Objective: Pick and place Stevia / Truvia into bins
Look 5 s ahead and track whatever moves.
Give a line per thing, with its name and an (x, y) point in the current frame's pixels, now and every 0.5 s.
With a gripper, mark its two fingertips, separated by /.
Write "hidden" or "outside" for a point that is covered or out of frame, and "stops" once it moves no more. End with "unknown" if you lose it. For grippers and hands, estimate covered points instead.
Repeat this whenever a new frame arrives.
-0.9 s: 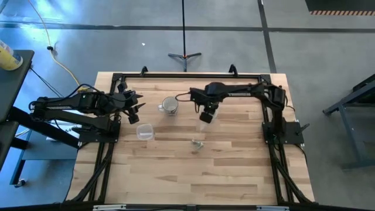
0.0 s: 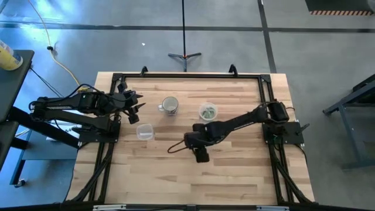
right gripper: (195, 147)/(194, 139) (194, 145)/(195, 138) (195, 142)/(195, 141) (200, 129)/(200, 127) (205, 115)/(206, 113) (205, 116)/(206, 114) (202, 128)/(203, 126) (200, 139)/(200, 138) (203, 120)/(204, 118) (206, 112)/(207, 106) (216, 116)/(217, 107)

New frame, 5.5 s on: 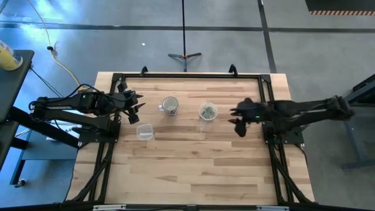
right gripper: (228, 121)/(229, 110) (234, 113)/(236, 106) (232, 117)/(234, 110) (231, 120)/(233, 114) (232, 122)/(234, 116) (232, 126)/(233, 120) stops

